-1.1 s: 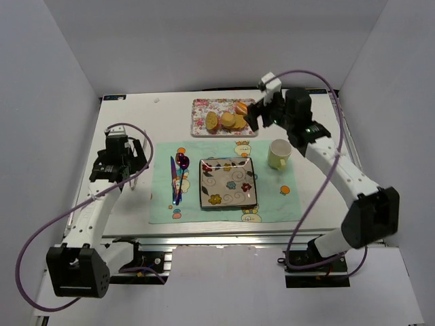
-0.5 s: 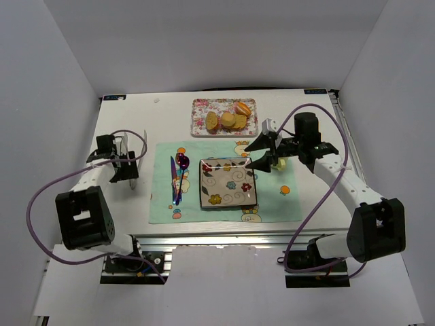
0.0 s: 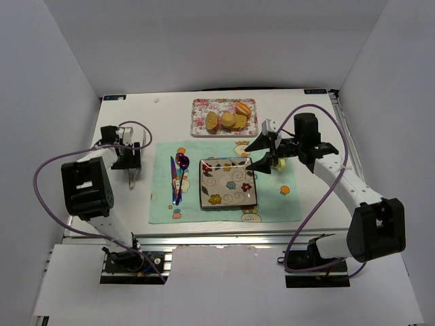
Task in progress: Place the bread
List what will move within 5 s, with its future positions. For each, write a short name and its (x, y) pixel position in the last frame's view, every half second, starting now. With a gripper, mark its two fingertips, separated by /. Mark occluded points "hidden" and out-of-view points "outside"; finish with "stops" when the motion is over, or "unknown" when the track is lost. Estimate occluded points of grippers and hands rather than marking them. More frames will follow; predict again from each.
metal tongs: (135, 160) (131, 158) (168, 129) (196, 125) (202, 127) (204, 127) (200, 125) (183, 129) (138, 156) (142, 152) (192, 167)
bread slice: (212, 122) (212, 122) (212, 122) (212, 122) (212, 121) (213, 120) hidden hidden hidden hidden (219, 148)
robot's left gripper: (125, 167)/(140, 166) (132, 164)/(135, 163) (181, 128)/(185, 127) (193, 129)/(200, 128) (199, 133)/(208, 135) (200, 135)/(208, 137) (200, 137)/(202, 137) (184, 131)/(187, 131) (137, 170)/(140, 170) (140, 161)/(142, 161) (188, 171)/(190, 172)
robot's right gripper: (245, 167)/(244, 150) (245, 168)/(245, 151) (250, 164)/(251, 148) (254, 164)/(256, 147) (255, 163)/(257, 146) (255, 163)/(257, 146) (256, 163)/(257, 146) (256, 164)/(258, 146) stops

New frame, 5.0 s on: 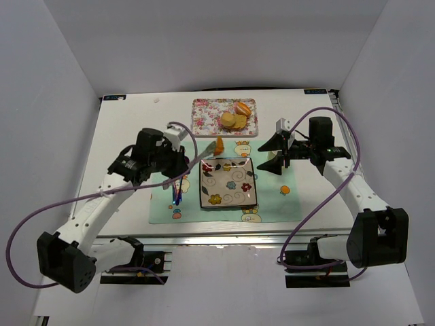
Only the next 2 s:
metal tongs: (191, 165) (203, 189) (200, 187) (179, 172) (131, 155)
bread slice: (218, 146) (234, 177) stops
robot's left gripper: (186, 169)/(188, 170) (198, 193)/(200, 194) (194, 190)/(201, 194) (179, 176)/(179, 176) (127, 172)/(134, 170)

